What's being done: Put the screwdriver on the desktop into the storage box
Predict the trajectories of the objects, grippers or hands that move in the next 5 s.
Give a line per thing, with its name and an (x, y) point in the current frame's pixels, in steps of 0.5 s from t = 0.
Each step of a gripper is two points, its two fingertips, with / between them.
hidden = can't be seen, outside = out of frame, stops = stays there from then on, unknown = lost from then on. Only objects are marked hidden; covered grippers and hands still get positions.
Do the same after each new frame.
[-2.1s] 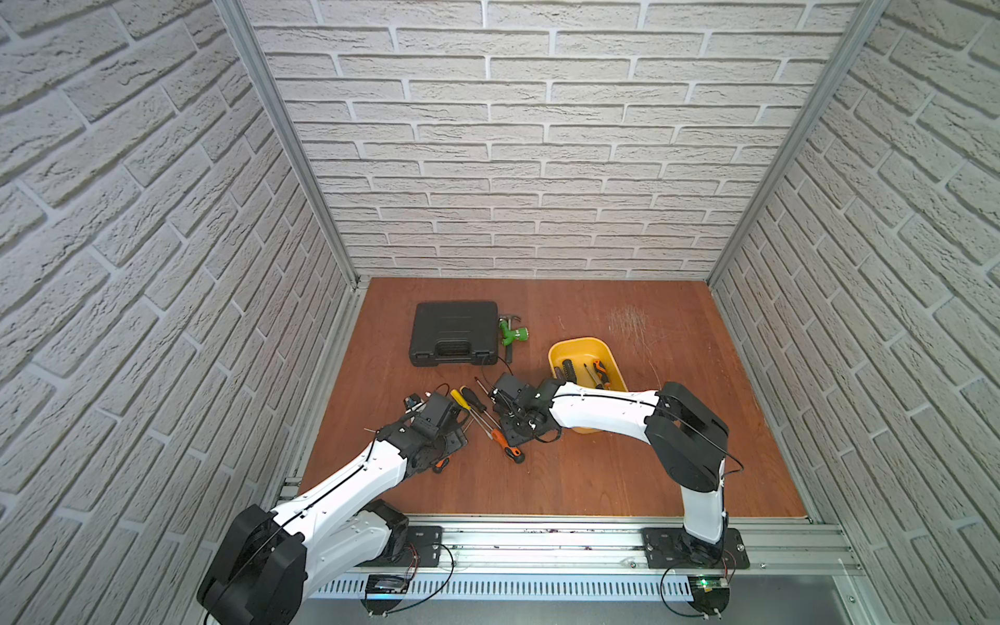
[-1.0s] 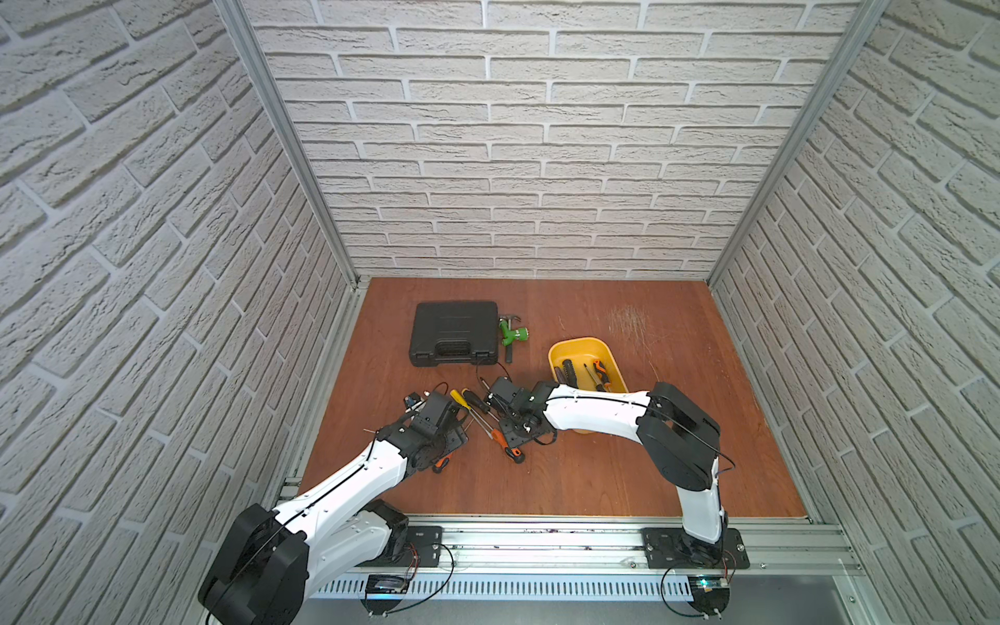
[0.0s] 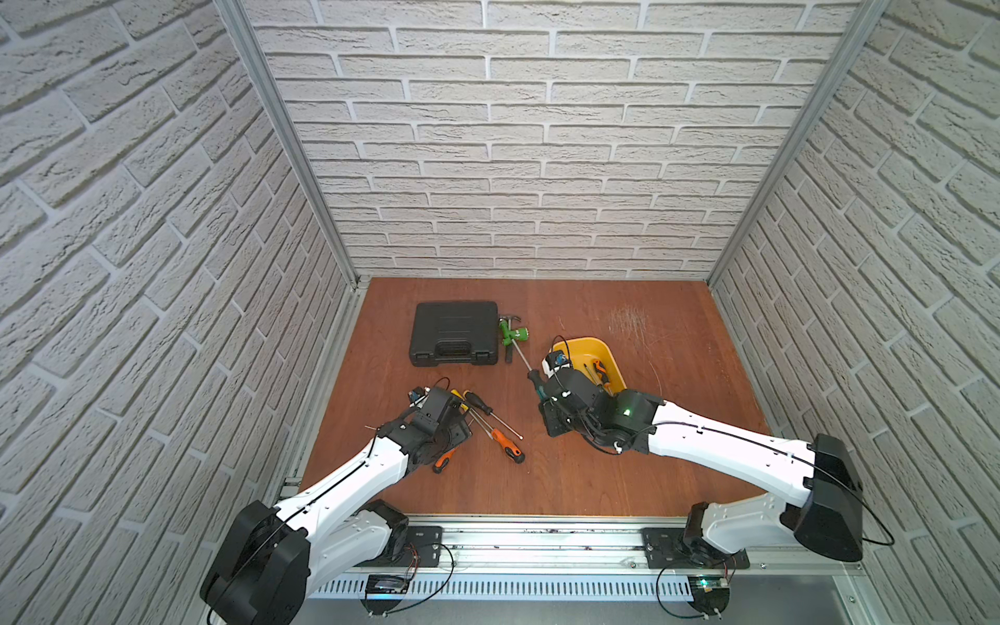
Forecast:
green and black screwdriver: (533, 377) (567, 358) (587, 362) (587, 365) (586, 370) (584, 375) hidden hidden hidden (595, 391) hidden
robot's right gripper: (540, 407)/(554, 402) (572, 391)/(587, 389) (588, 394)/(603, 393) (590, 396)/(605, 395) (589, 399)/(604, 399) (586, 404)/(601, 404) (583, 410)/(598, 409) (586, 409)/(600, 409) (587, 409)/(601, 408) (581, 401)/(604, 400) (564, 410)/(566, 410)

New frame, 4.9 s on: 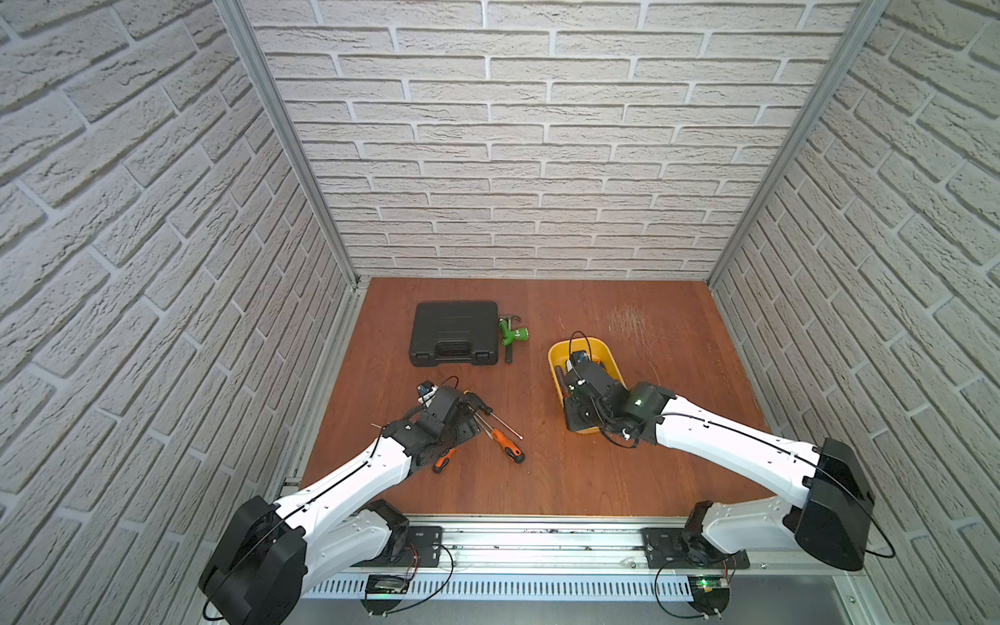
large orange screwdriver: (498, 436) (498, 436) (498, 436) (498, 436) (497, 436) (494, 433) (495, 430) (497, 423) (513, 401) (548, 383) (566, 381)
robot's left gripper: (445, 436)/(473, 420) (438, 418)/(475, 402) (430, 439)/(468, 425) (435, 435)/(473, 421) (431, 441)/(468, 426) (429, 452)/(463, 437) (431, 450)/(464, 435) (431, 451)/(463, 436) (432, 450)/(463, 435) (435, 447)/(465, 432) (438, 453)/(469, 440)
robot's right gripper: (570, 407)/(572, 407) (530, 438)/(539, 434) (516, 453)/(533, 444) (509, 458)/(525, 450) (507, 458)/(521, 451) (505, 456)/(516, 450) (506, 459)/(517, 452) (506, 457)/(517, 450) (517, 437)/(530, 431) (565, 409)/(579, 407) (597, 398)/(611, 398)

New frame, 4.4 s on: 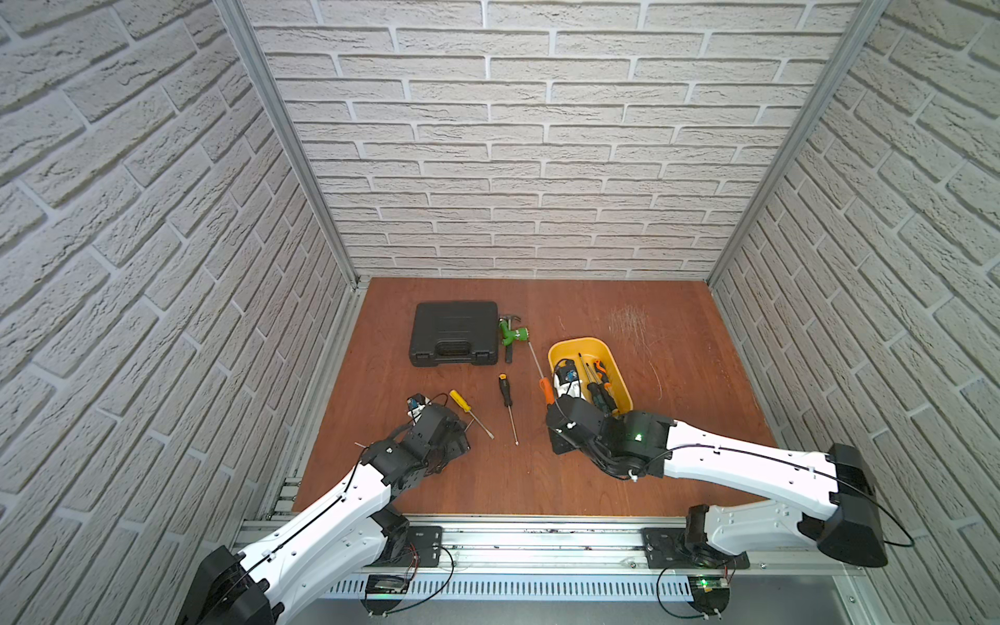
large orange screwdriver: (544, 383) (561, 382) (579, 381) (597, 380) hidden hidden hidden hidden hidden hidden hidden
robot's right gripper: (550, 417)/(563, 413) (596, 398)/(610, 397) (600, 403)/(614, 403) (596, 413)/(609, 413) (590, 415)/(603, 415) (585, 411)/(598, 411) stops

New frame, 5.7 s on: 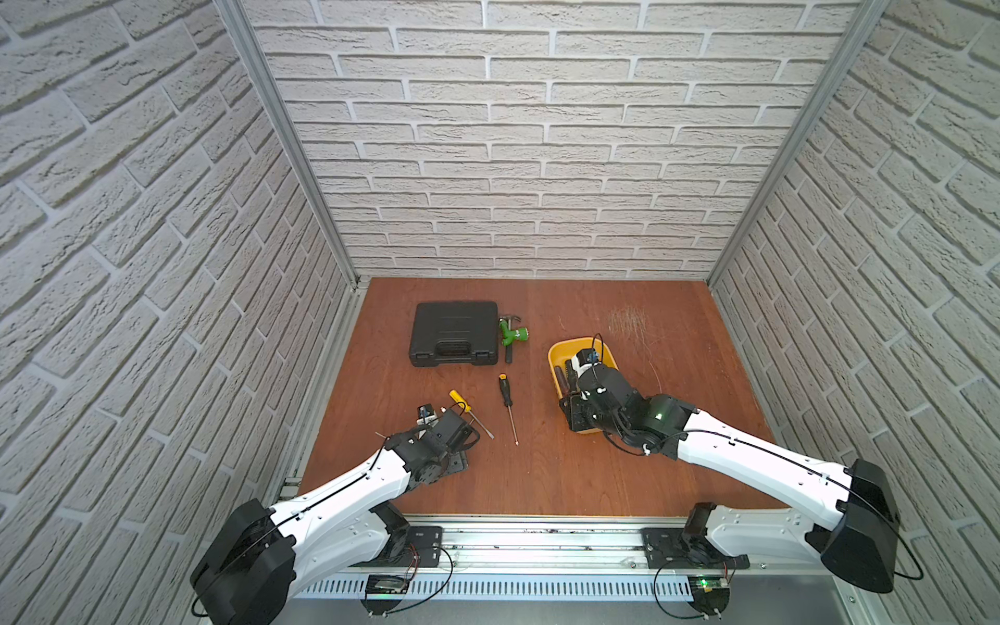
robot's left gripper: (429, 465)/(459, 456) (434, 466)/(460, 459) (440, 464)/(461, 459) (446, 465)/(458, 462) (449, 461)/(462, 459) (450, 457)/(462, 454) (454, 439)/(466, 437) (453, 435)/(465, 432) (453, 434)/(465, 431) (454, 433)/(466, 430) (467, 432)/(479, 429)
robot's right gripper: (560, 403)/(573, 401) (561, 402)/(574, 399) (562, 401)/(574, 399) (562, 400)/(575, 398) (563, 400)/(575, 398) (572, 402)/(583, 400) (586, 394)/(588, 394) (587, 393)/(589, 393) (589, 393)/(591, 393) (592, 395)/(594, 395) (598, 388)/(600, 388)

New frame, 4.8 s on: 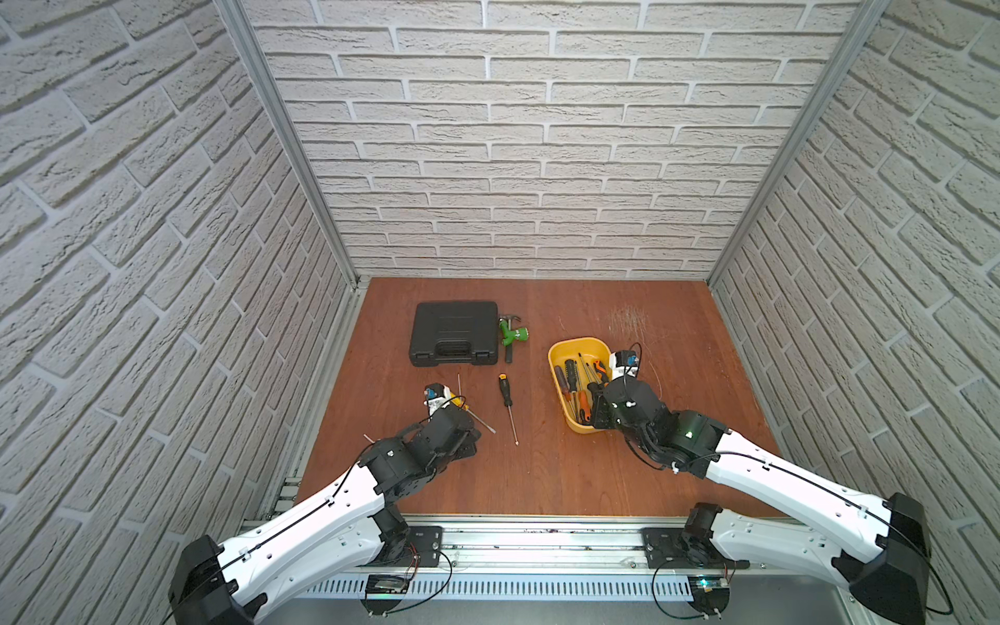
slim orange screwdriver: (459, 408) (475, 406) (497, 393) hidden hidden hidden hidden hidden hidden hidden (584, 387)
robot's left gripper: (460, 432)/(472, 429) (473, 431)/(485, 429) (492, 417)/(504, 414) (528, 397)/(539, 394) (563, 381)/(574, 379) (578, 376)/(589, 373) (586, 375)/(597, 373) (591, 384)/(602, 381) (590, 385)/(602, 382) (583, 391)/(607, 386) (563, 374)/(594, 376)
robot's right gripper: (596, 394)/(597, 394) (603, 380)/(605, 380) (620, 386)/(622, 386) (643, 385)/(645, 386) (645, 386)/(647, 386) (654, 388)/(656, 388) (656, 390)/(658, 390) (658, 390)/(660, 390) (658, 390)/(660, 390) (658, 390)/(659, 391) (640, 389)/(642, 389)

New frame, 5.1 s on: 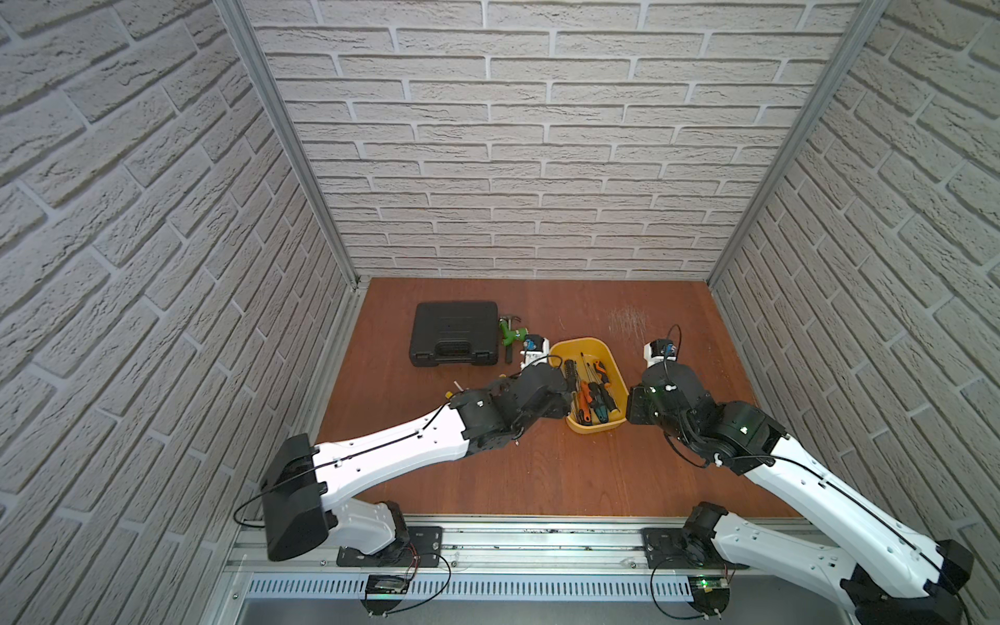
robot's left gripper: (539, 382)/(570, 384) (435, 412)/(470, 406) (424, 427)/(458, 418) (425, 433)/(458, 423) (419, 435)/(457, 423) (414, 440)/(452, 426) (412, 442)/(449, 428) (414, 444)/(450, 430) stops
robot's right gripper: (632, 389)/(634, 389) (583, 398)/(597, 396) (550, 400)/(566, 396) (534, 402)/(550, 397) (523, 414)/(539, 408) (519, 414)/(535, 408) (517, 419)/(534, 413) (515, 417)/(531, 411) (501, 420)/(517, 414) (507, 406)/(521, 402) (504, 402)/(517, 398)

